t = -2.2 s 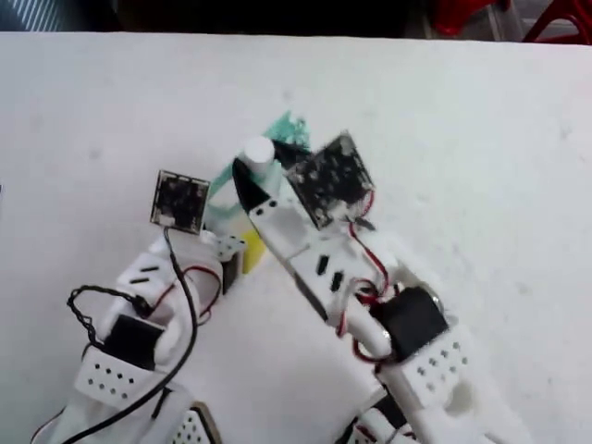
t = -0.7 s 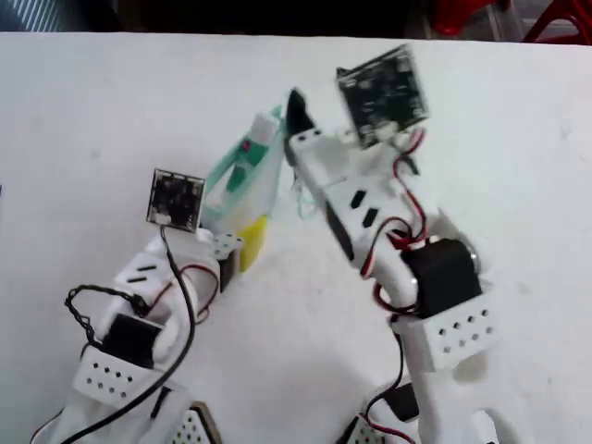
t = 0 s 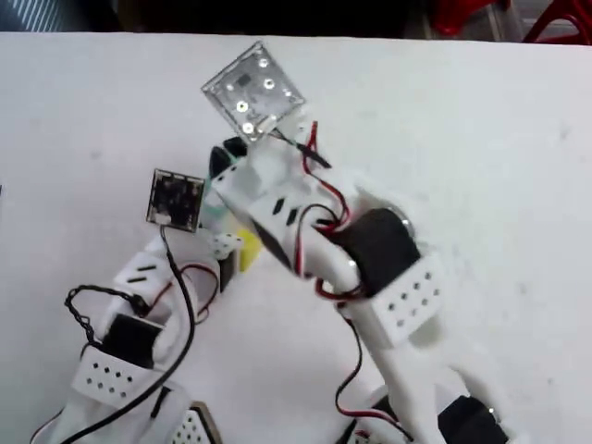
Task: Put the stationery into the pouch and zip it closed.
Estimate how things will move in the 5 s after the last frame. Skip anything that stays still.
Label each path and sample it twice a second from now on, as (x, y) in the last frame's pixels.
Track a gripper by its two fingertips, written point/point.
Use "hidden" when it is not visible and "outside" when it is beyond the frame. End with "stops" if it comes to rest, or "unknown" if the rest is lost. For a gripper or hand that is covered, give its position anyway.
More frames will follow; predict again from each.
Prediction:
translucent teal zipper pouch: (241, 188) (241, 188) (242, 188) (248, 194) (254, 204) (265, 236) (275, 255) (277, 256) (278, 257) (277, 253) (276, 252)
left gripper: (203, 186)/(266, 216) (203, 186)/(267, 216) (208, 189)/(260, 216) (220, 193)/(251, 214) (223, 211)/(237, 221) (235, 233)/(250, 263) (248, 250)/(257, 279) stops
right gripper: (215, 146)/(225, 142) (284, 103)/(295, 99) (313, 164)/(323, 153) (335, 166)/(386, 104) (393, 162)/(451, 121) (373, 216)/(438, 162) (360, 233)/(420, 181) (339, 262)/(383, 218) (318, 292)/(347, 254) (327, 302)/(352, 257) (315, 263)/(345, 228)

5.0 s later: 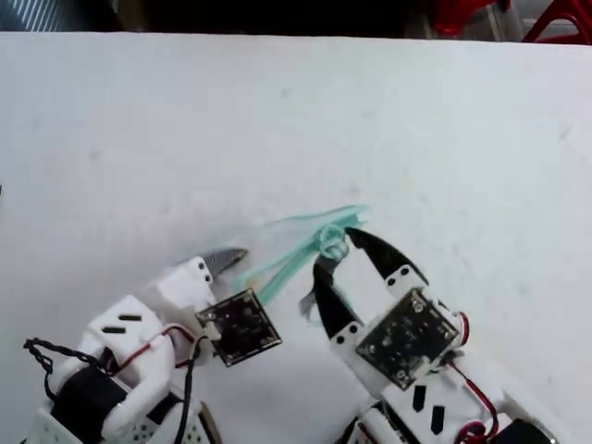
translucent teal zipper pouch: (276, 252) (274, 250) (281, 245) (283, 246) (283, 246) (284, 245) (283, 243) (290, 238) (295, 229) (296, 207) (300, 197)
left gripper: (249, 251)/(260, 275) (249, 247)/(259, 267) (257, 246)/(269, 269) (259, 247)/(270, 270) (259, 247)/(270, 270) (258, 247)/(270, 269) (250, 243)/(267, 264) (221, 230)/(260, 255) (204, 221)/(260, 251) (233, 230)/(288, 270) (258, 230)/(309, 275)
right gripper: (315, 263)/(345, 228) (303, 262)/(323, 256) (262, 313)/(266, 298) (372, 258)/(430, 209) (374, 226)/(426, 171) (335, 236)/(372, 175) (315, 235)/(348, 172) (320, 235)/(343, 201) (322, 230)/(337, 221) (315, 208)/(330, 200) (315, 201)/(330, 194)

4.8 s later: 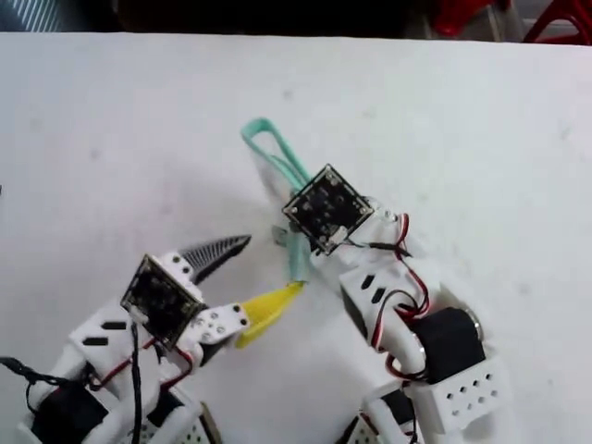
translucent teal zipper pouch: (296, 194) (306, 200) (315, 206) (315, 209) (314, 209) (316, 211) (317, 212) (315, 211) (317, 209) (319, 202) (327, 205)
left gripper: (251, 236)/(304, 282) (270, 222)/(316, 264) (289, 209)/(328, 245) (295, 211)/(328, 247) (307, 220)/(330, 252) (307, 219)/(335, 253) (309, 216)/(338, 253) (316, 221)/(338, 252) (306, 232)/(325, 249) (288, 232)/(309, 245) (299, 229)/(317, 246)
right gripper: (311, 194)/(326, 188) (322, 211)/(337, 203) (333, 229)/(348, 219) (332, 232)/(348, 222) (330, 231)/(347, 221) (333, 231)/(350, 221) (334, 231)/(350, 221) (331, 228)/(348, 218) (332, 228)/(349, 217) (337, 224)/(355, 213) (329, 216)/(357, 201)

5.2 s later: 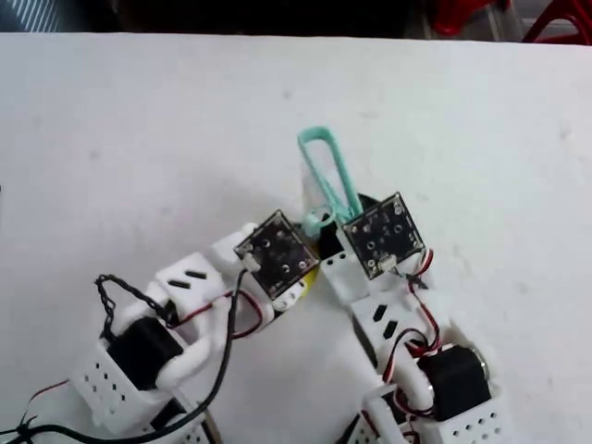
translucent teal zipper pouch: (334, 209) (326, 215) (327, 214) (333, 213) (340, 213) (344, 213) (345, 213) (350, 215) (347, 216) (345, 216) (338, 222)
left gripper: (307, 231)/(322, 250) (294, 230)/(337, 282) (298, 232)/(331, 268) (297, 230)/(332, 266) (296, 228)/(333, 263) (301, 227)/(337, 263) (314, 230)/(346, 267) (327, 231)/(341, 252) (315, 240)/(350, 279) (318, 236)/(336, 257) (310, 222)/(325, 241)
right gripper: (324, 213)/(358, 194) (324, 215)/(342, 206) (327, 215)/(345, 205) (332, 214)/(350, 204) (336, 213)/(356, 203) (340, 213)/(359, 203) (342, 213)/(360, 203) (347, 216)/(366, 208) (345, 217)/(364, 209) (342, 217)/(362, 209) (336, 222)/(355, 214)

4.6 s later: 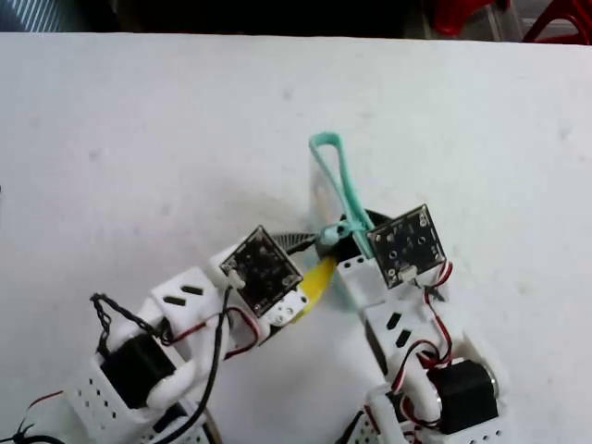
translucent teal zipper pouch: (345, 216) (336, 223) (327, 229) (320, 231) (318, 224) (311, 220) (327, 223) (340, 228) (341, 229) (331, 235) (315, 243)
left gripper: (318, 236)/(334, 255) (308, 219)/(323, 237) (298, 202)/(311, 218) (288, 185)/(300, 199) (278, 165)/(289, 179) (278, 145)/(287, 159) (277, 157)/(286, 170) (285, 175)/(295, 188) (293, 187)/(304, 200) (289, 187)/(299, 201) (271, 174)/(282, 189)
right gripper: (342, 217)/(362, 209) (335, 223)/(353, 215) (327, 229)/(345, 220) (322, 232)/(340, 224) (319, 235)/(339, 226) (307, 256)/(328, 243) (336, 246)/(357, 237) (348, 234)/(380, 217) (339, 224)/(373, 203) (322, 231)/(344, 218) (310, 272)/(331, 255)

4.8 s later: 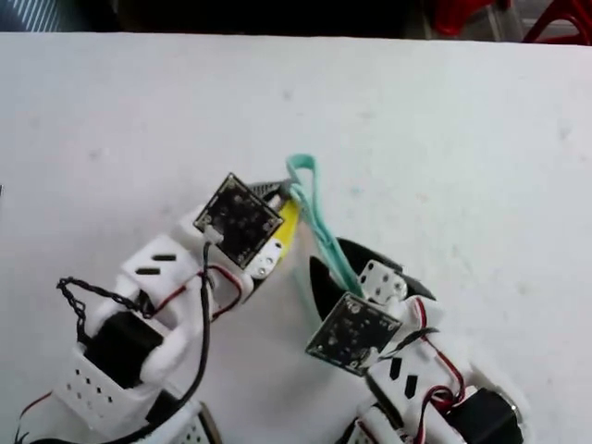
translucent teal zipper pouch: (325, 245) (301, 239) (277, 234) (265, 239) (277, 263) (281, 273) (274, 278) (270, 283) (265, 273) (258, 252) (277, 259)
left gripper: (285, 183)/(295, 199) (251, 161)/(262, 174) (217, 139)/(230, 150) (199, 139)/(212, 150) (232, 184)/(243, 199) (243, 203)/(254, 219) (243, 201)/(253, 220) (246, 192)/(255, 210) (228, 175)/(240, 192) (198, 154)/(213, 171) (244, 164)/(256, 181)
right gripper: (311, 256)/(335, 238) (308, 296)/(324, 281) (305, 336)/(313, 325) (338, 286)/(344, 277) (348, 206)/(376, 193) (340, 181)/(374, 166) (306, 190)/(332, 179) (280, 191)/(298, 176) (272, 197)/(288, 181) (273, 205)/(291, 194) (284, 236)/(309, 204)

